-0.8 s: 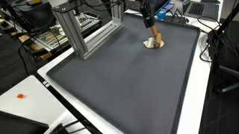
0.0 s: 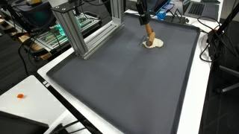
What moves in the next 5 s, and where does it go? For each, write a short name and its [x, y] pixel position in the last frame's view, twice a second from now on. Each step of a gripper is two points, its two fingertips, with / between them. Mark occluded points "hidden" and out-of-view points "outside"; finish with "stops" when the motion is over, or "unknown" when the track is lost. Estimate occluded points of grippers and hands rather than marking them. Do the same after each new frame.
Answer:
wooden dough roller: [150, 35] [143, 34] [136, 32] [124, 30] [119, 30] [119, 30] [118, 30] [120, 27] [121, 25] [122, 21] [122, 14]
black robot gripper: [144, 24]/[149, 22] [139, 22]/[144, 21] [133, 20]/[139, 19] [123, 22]/[128, 22] [119, 22]/[124, 22] [118, 22]/[123, 22] [117, 22]/[122, 22] [118, 18]/[123, 18] [119, 14]/[124, 14] [119, 8]/[125, 8] [120, 2]/[125, 1]

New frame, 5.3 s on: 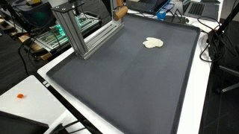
wooden dough roller: [119, 10] [116, 7] [113, 6] [110, 6] [110, 7] stops

